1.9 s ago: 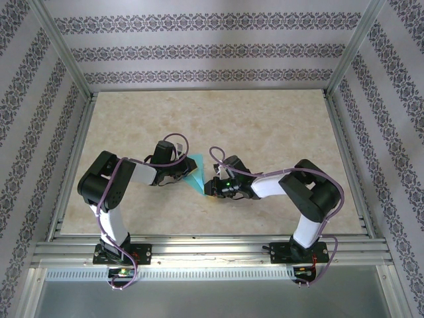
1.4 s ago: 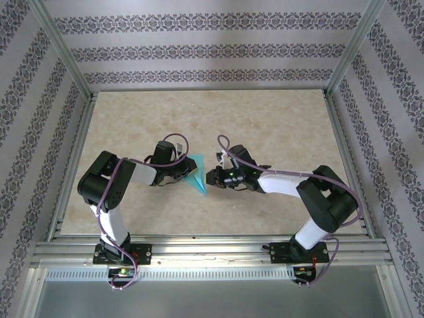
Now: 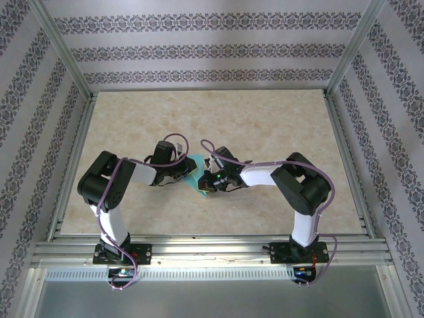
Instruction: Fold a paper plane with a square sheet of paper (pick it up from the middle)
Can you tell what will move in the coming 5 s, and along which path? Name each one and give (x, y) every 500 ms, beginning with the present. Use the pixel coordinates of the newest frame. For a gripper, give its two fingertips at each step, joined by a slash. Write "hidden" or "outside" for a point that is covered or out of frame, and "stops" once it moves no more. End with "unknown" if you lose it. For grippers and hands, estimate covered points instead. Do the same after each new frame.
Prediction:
robot's right gripper: (198, 188)/(198, 188) (199, 191)/(199, 191) (200, 195)/(200, 195) (201, 197)/(201, 197) (195, 182)/(195, 182) (195, 185)/(195, 185) (197, 191)/(197, 191) (202, 193)/(202, 193) (206, 194)/(206, 194) (207, 195)/(207, 195) (207, 190)/(207, 190)

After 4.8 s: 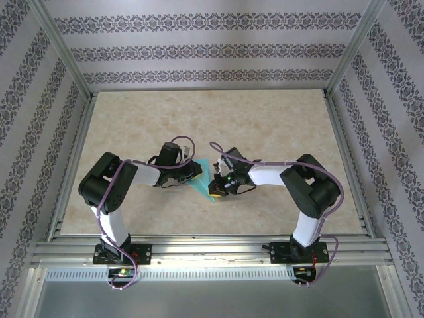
turquoise folded paper: (200, 177) (200, 176) (201, 178) (201, 178) (201, 178) (201, 178) (203, 180) (206, 181) stops
robot's left gripper: (201, 173)/(203, 171) (201, 172)/(203, 171) (202, 173)/(203, 172) (202, 173)/(203, 172) (202, 174)/(204, 173) (202, 174)/(204, 173) (202, 170)/(204, 169) (208, 181)/(210, 180) (202, 175)/(204, 174) (193, 164)/(195, 163) (190, 157)/(192, 156)
robot's right gripper: (209, 194)/(209, 194) (206, 189)/(206, 189) (210, 191)/(211, 192) (203, 185)/(204, 185) (212, 193)/(213, 193) (207, 187)/(207, 187) (210, 191)/(210, 191) (213, 192)/(213, 192) stops

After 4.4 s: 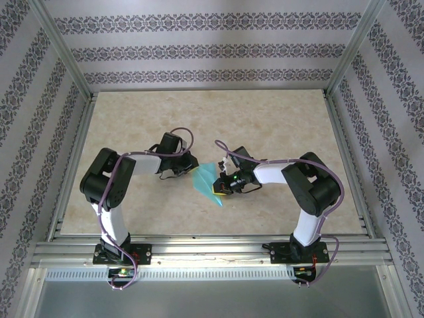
robot's left gripper: (196, 167)/(198, 166) (189, 160)/(191, 159) (205, 171)/(206, 171) (194, 166)/(196, 165) (189, 153)/(191, 152) (167, 162)/(185, 159) (180, 166)/(189, 165) (206, 167)/(207, 167) (204, 173)/(205, 173) stops
robot's right gripper: (214, 192)/(214, 192) (215, 194)/(215, 194) (215, 194)/(216, 194) (216, 194)/(216, 194) (217, 195)/(217, 195) (220, 197)/(220, 197) (221, 197)/(221, 197) (221, 197)/(221, 197) (220, 196)/(221, 196) (207, 182)/(207, 182) (213, 191)/(213, 191)

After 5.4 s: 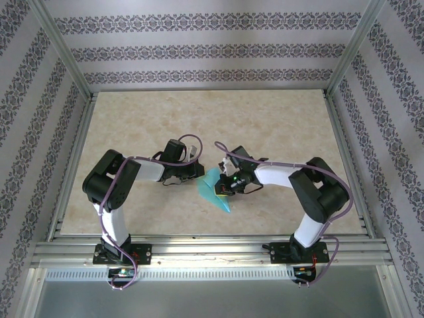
robot's left gripper: (205, 173)/(205, 173) (204, 170)/(206, 169) (212, 168)/(214, 168) (211, 178)/(211, 178) (211, 178)/(211, 178) (211, 178)/(211, 178) (211, 178)/(211, 178) (209, 177)/(210, 177) (206, 177)/(206, 177) stops
robot's right gripper: (215, 194)/(215, 194) (221, 198)/(221, 198) (220, 198)/(220, 198) (216, 198)/(216, 198) (213, 201)/(214, 201) (219, 209)/(219, 209) (219, 209)/(219, 209) (220, 203)/(222, 204) (223, 205)/(227, 209) (220, 207)/(224, 210) (219, 206)/(223, 208)

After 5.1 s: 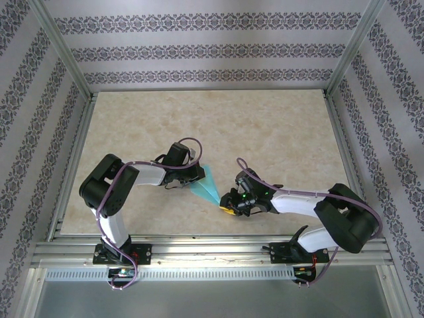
turquoise folded paper: (205, 184) (205, 184) (204, 184) (204, 184) (208, 177) (217, 166) (234, 144) (242, 148) (227, 172) (224, 178) (225, 178)
robot's left gripper: (204, 176)/(204, 176) (204, 176)/(204, 176) (204, 176)/(204, 176) (204, 176)/(204, 176) (203, 175)/(204, 175) (198, 161)/(205, 158) (173, 151)/(184, 149) (157, 151)/(169, 148) (149, 152)/(162, 148) (162, 158)/(172, 155) (177, 160)/(185, 157)
robot's right gripper: (220, 206)/(224, 209) (220, 207)/(223, 209) (218, 201)/(221, 203) (215, 197)/(217, 199) (213, 199)/(213, 199) (219, 193)/(219, 193) (248, 164)/(248, 164) (259, 165)/(259, 164) (235, 191)/(236, 189) (228, 184)/(232, 183) (226, 189)/(227, 190)

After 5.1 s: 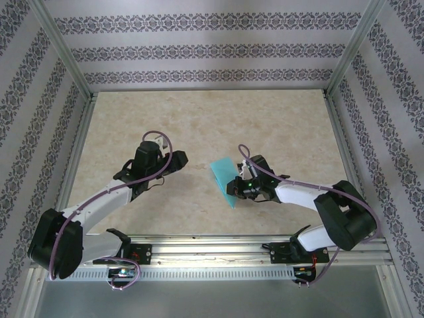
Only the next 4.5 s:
robot's left gripper: (179, 160)/(186, 156) (183, 164)/(188, 162) (195, 167)/(198, 165) (214, 173)/(216, 172) (216, 176)/(217, 176) (218, 176)/(219, 176) (219, 178)/(220, 177) stops
robot's right gripper: (226, 191)/(227, 192) (224, 192)/(225, 192) (220, 197)/(220, 197) (216, 194)/(217, 194) (222, 185)/(226, 187) (233, 177)/(237, 180) (234, 176)/(238, 179) (231, 173)/(234, 176) (229, 171)/(231, 172) (229, 171)/(229, 171)

